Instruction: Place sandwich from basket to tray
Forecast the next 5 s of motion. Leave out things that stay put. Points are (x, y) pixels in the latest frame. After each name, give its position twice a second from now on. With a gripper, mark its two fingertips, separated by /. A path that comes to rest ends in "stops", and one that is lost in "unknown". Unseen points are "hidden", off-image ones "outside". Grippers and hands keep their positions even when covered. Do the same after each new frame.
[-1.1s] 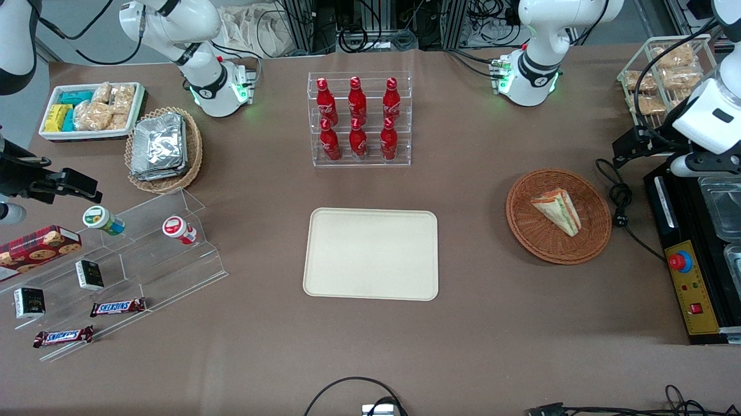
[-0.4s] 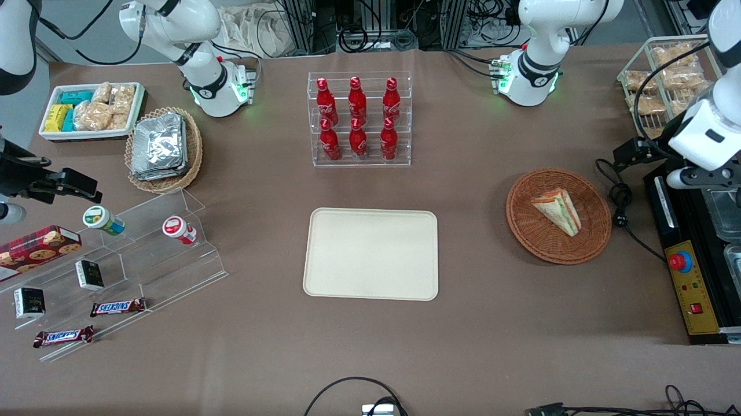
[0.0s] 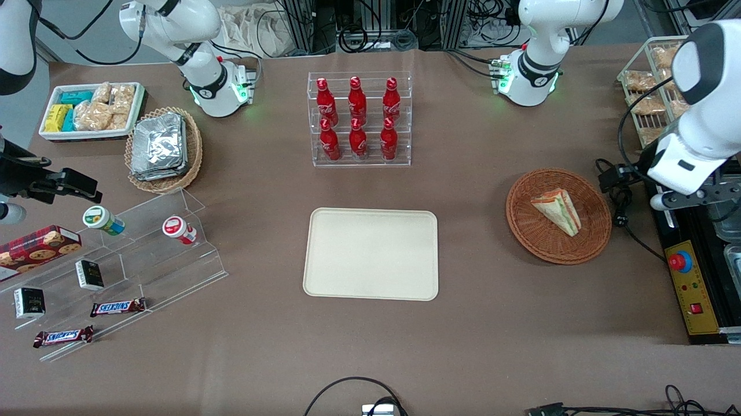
wrapped triangular sandwich: (558, 210) (558, 210) (558, 210) (558, 210) (558, 210) (558, 210) (554, 212) (549, 215) (526, 218) (481, 223) (447, 234)
gripper: (604, 189)/(645, 182) (576, 202)/(608, 189) (560, 204)/(587, 191) (552, 206)/(577, 192) (545, 212)/(568, 199) (548, 211)/(561, 203) (552, 210)/(556, 207) (556, 207)/(561, 206) (524, 205)/(530, 206) (475, 210)/(480, 212) (434, 222)/(439, 224)

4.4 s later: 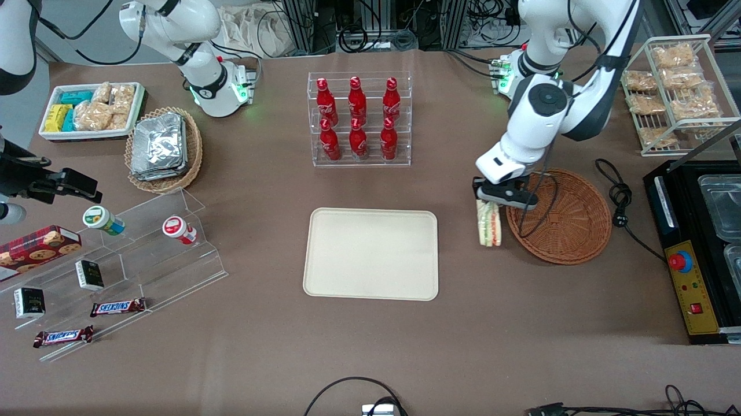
wrapped triangular sandwich: (489, 221) (455, 231) (422, 242) (412, 249) stops
gripper: (485, 208)/(491, 210) (445, 218)/(451, 219) (417, 229)/(422, 230) (410, 236)/(415, 238) (407, 242)/(414, 244) (397, 243)/(424, 248) (396, 248)/(428, 251) (429, 254)/(465, 251) (468, 258)/(505, 248) (496, 258)/(534, 245) (555, 237)/(598, 228)

